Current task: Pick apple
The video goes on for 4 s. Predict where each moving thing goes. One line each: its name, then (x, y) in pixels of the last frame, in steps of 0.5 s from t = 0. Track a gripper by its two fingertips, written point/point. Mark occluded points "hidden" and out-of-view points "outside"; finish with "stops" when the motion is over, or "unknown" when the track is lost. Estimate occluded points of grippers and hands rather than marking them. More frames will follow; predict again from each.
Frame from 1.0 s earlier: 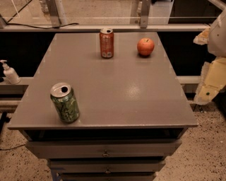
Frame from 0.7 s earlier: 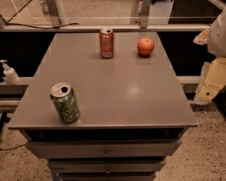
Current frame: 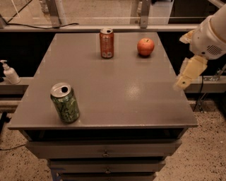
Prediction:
red apple: (145, 47) (145, 47) (145, 47) (145, 47) (145, 47) (146, 46) (147, 46) (142, 45) (136, 43)
robot gripper: (177, 88)/(180, 40) (159, 74)/(169, 34) (147, 62)/(162, 29) (141, 58)/(159, 29) (136, 55)/(155, 31) (136, 52)/(150, 36) (140, 50)/(147, 39) (135, 49)/(142, 37) (131, 48)/(137, 34)

